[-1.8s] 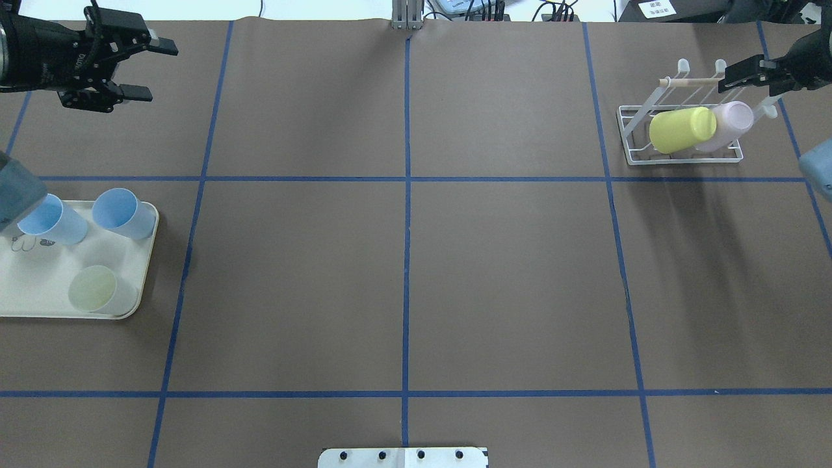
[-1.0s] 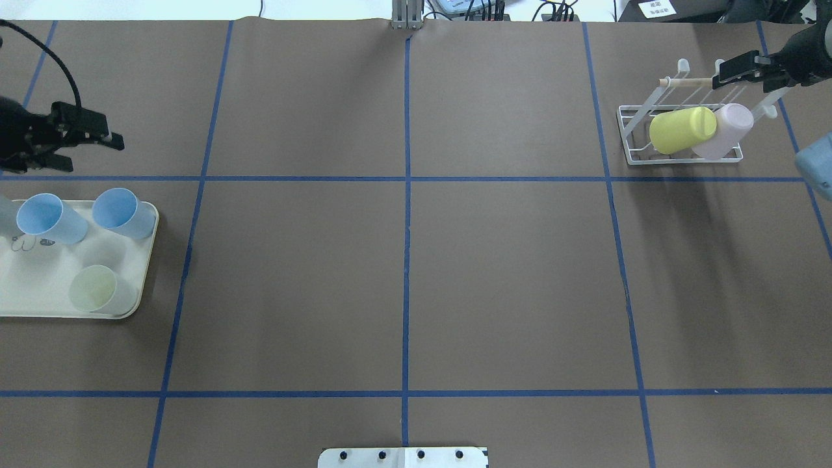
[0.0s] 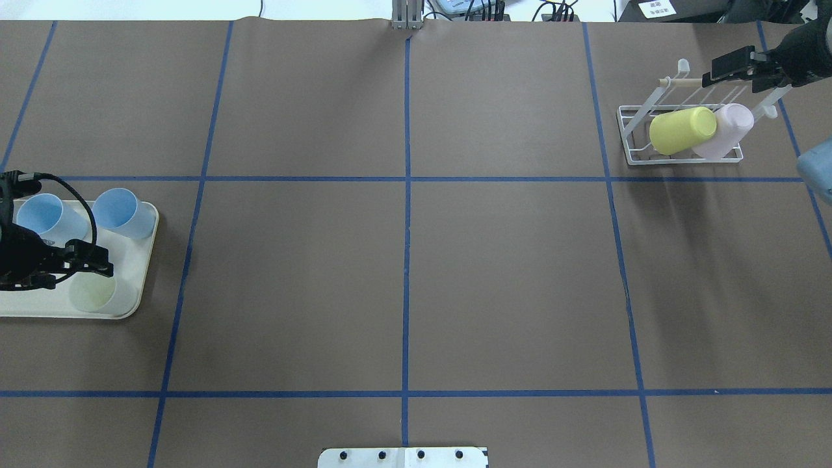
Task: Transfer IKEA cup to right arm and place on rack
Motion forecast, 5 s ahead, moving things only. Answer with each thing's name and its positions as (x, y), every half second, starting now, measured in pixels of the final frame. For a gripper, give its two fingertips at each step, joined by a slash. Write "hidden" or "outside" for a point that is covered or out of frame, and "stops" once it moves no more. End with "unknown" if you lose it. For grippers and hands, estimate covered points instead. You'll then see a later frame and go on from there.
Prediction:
white cup: (101, 290) (101, 290) (101, 290) (99, 286) (109, 257) (180, 201) (242, 157) (294, 133) (341, 135) (370, 140) (384, 147)
robot's left gripper: (58, 282)/(111, 271) (46, 291)/(100, 281) (67, 292)/(96, 286) (80, 296)/(82, 295) (84, 266)/(86, 266) (158, 211)/(160, 210) (220, 167)/(221, 166) (281, 156)/(281, 155) (330, 161)/(330, 159) (368, 169)/(367, 166) (383, 180)/(382, 178)
robot's right gripper: (705, 82)/(751, 86) (698, 92)/(744, 98) (697, 96)/(743, 102) (693, 97)/(739, 104) (651, 103)/(695, 116) (570, 131)/(607, 151) (517, 150)/(544, 178) (474, 139)/(494, 178) (450, 134)/(462, 178) (424, 118)/(434, 168) (412, 122)/(424, 172)

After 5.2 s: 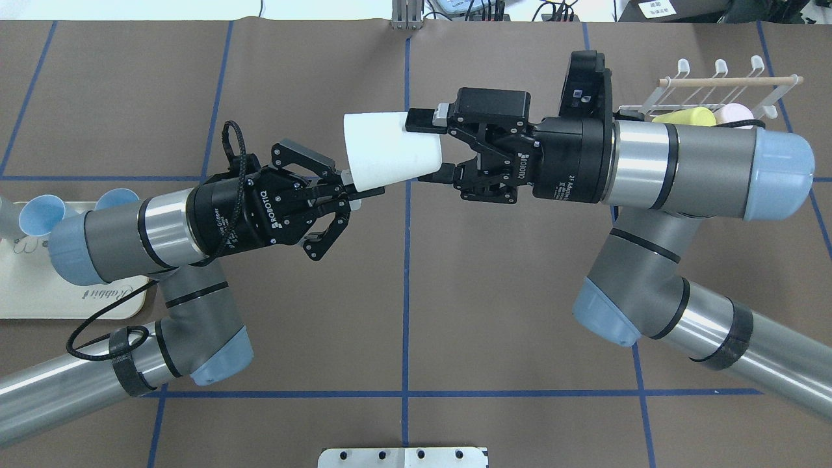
white cup: (390, 149) (390, 149) (390, 149) (400, 146) (458, 132) (528, 105) (612, 83) (698, 92) (785, 102) (806, 109) (798, 107)
robot's left gripper: (385, 183)/(385, 181) (386, 186)/(385, 183) (383, 196)/(378, 175) (356, 218)/(330, 141) (282, 168)/(262, 98) (169, 110)/(176, 56) (55, 76)/(72, 38) outside/(25, 39) outside/(10, 51) outside/(6, 56) outside/(5, 58)
robot's right gripper: (408, 122)/(420, 170) (403, 126)/(412, 164) (404, 125)/(413, 162) (410, 123)/(417, 160) (458, 113)/(464, 143) (543, 88)/(553, 106) (611, 48)/(629, 61) (742, 28)/(766, 35) (801, 88)/(831, 85) (807, 100)/outside (793, 98)/(825, 91)

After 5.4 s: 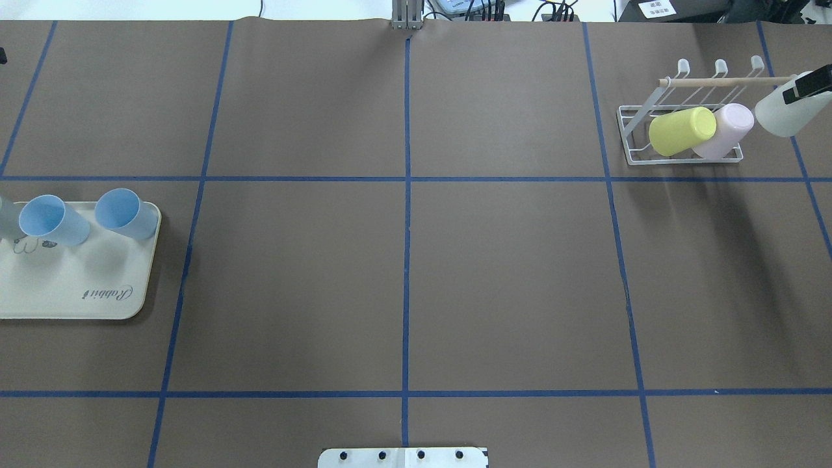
white cup: (792, 105) (785, 108) (764, 125) stops
grey cup: (4, 218) (4, 218) (4, 218) (4, 218) (4, 218) (4, 218) (4, 218) (4, 218) (6, 216) (1, 193) (5, 167)
robot's left gripper: outside/(5, 58) outside/(4, 59) outside outside outside outside outside outside outside outside outside
robot's right gripper: (787, 98)/(820, 91) (781, 98)/(813, 91) (771, 101)/(812, 92) (769, 99)/(814, 89) (781, 107)/(830, 99) (794, 124)/outside (791, 125)/outside (788, 123)/outside (779, 124)/(830, 117) (750, 113)/(801, 108) (698, 104)/(746, 109)

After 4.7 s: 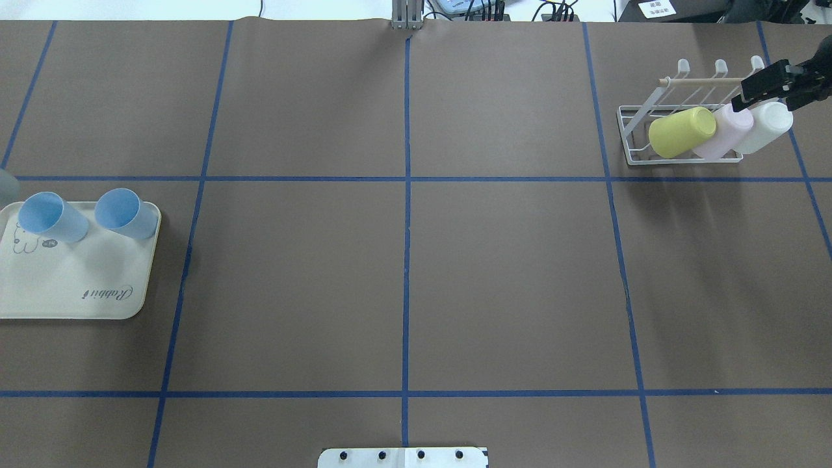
grey cup: (0, 186) (7, 158) (113, 151) (234, 147) (328, 146) (362, 150) (380, 155) (400, 167) (408, 178) stops
robot's left gripper: outside outside (59, 143)/(60, 142) (217, 151)/(218, 150) (326, 164)/(327, 163) (357, 175)/(357, 173) (380, 183)/(379, 181) (400, 195)/(399, 193) (409, 205)/(408, 203) stops
robot's right gripper: (737, 107)/(787, 106) (675, 106)/(721, 115) (605, 119)/(641, 142) (533, 131)/(559, 163) (498, 131)/(516, 169) (471, 122)/(483, 165) (445, 132)/(454, 176) (431, 144)/(441, 187) (422, 146)/(432, 187) (419, 148)/(428, 185) (418, 150)/(427, 183)

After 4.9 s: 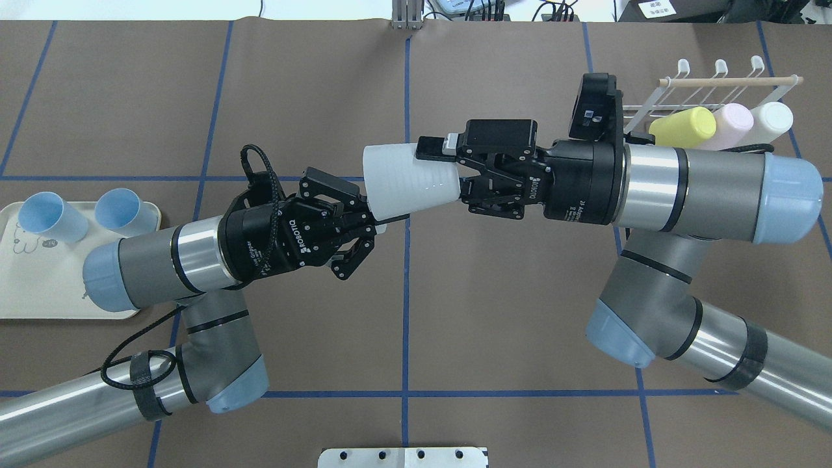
grey cup: (410, 179) (417, 173) (439, 158) (523, 90) (596, 45) (652, 27) (688, 22) (700, 30) (697, 44) (690, 55) (681, 65)
robot's left gripper: (410, 207)/(409, 205) (411, 218)/(400, 181) (342, 188)/(319, 123) (266, 127)/(268, 71) (163, 80)/(188, 40) (84, 59)/(117, 31) (20, 49)/(63, 38) outside/(39, 57) outside/(29, 71) outside/(27, 79) outside/(29, 127)
robot's right gripper: (418, 149)/(427, 184) (420, 150)/(428, 183) (450, 129)/(457, 161) (524, 72)/(541, 94) (586, 22)/(617, 33) (647, 3)/(683, 6) (678, 2)/(715, 3) (687, 15)/(723, 16) (686, 30)/(721, 31) (677, 43)/(711, 44) (670, 52)/(705, 53)

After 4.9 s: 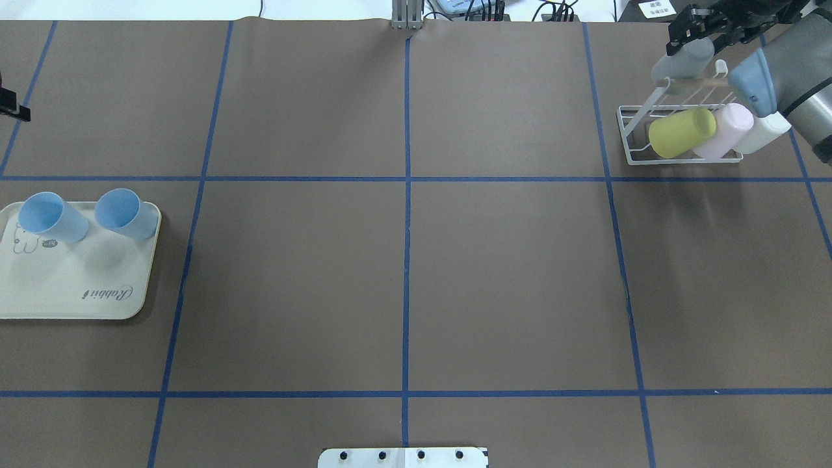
grey cup: (682, 64) (671, 74) (670, 75) (670, 75) (670, 75) (670, 75) (670, 75) (670, 75) hidden hidden (670, 75)
light blue cup: (53, 217) (53, 217) (53, 219) (53, 221) (53, 223) (56, 196) (59, 159) (82, 127) (191, 127) (314, 150) (383, 160)
robot's left gripper: outside/(28, 117) outside/(28, 180) outside/(32, 208) (5, 225)/(43, 221) (30, 227)/(34, 226) (22, 218)/(23, 218) (4, 180)/(6, 180) (57, 140)/(58, 139) (158, 136)/(159, 134) (306, 171)/(307, 169) (373, 186)/(373, 184)
robot's right gripper: (670, 52)/(705, 52) (659, 37)/(706, 37) (667, 9)/(714, 14) (692, 10)/(736, 19) (697, 18)/(742, 32) (677, 36)/(722, 51) (628, 57)/(675, 74) (572, 86)/(616, 110) (527, 118)/(566, 147) (510, 128)/(540, 164) (511, 130)/(533, 169)

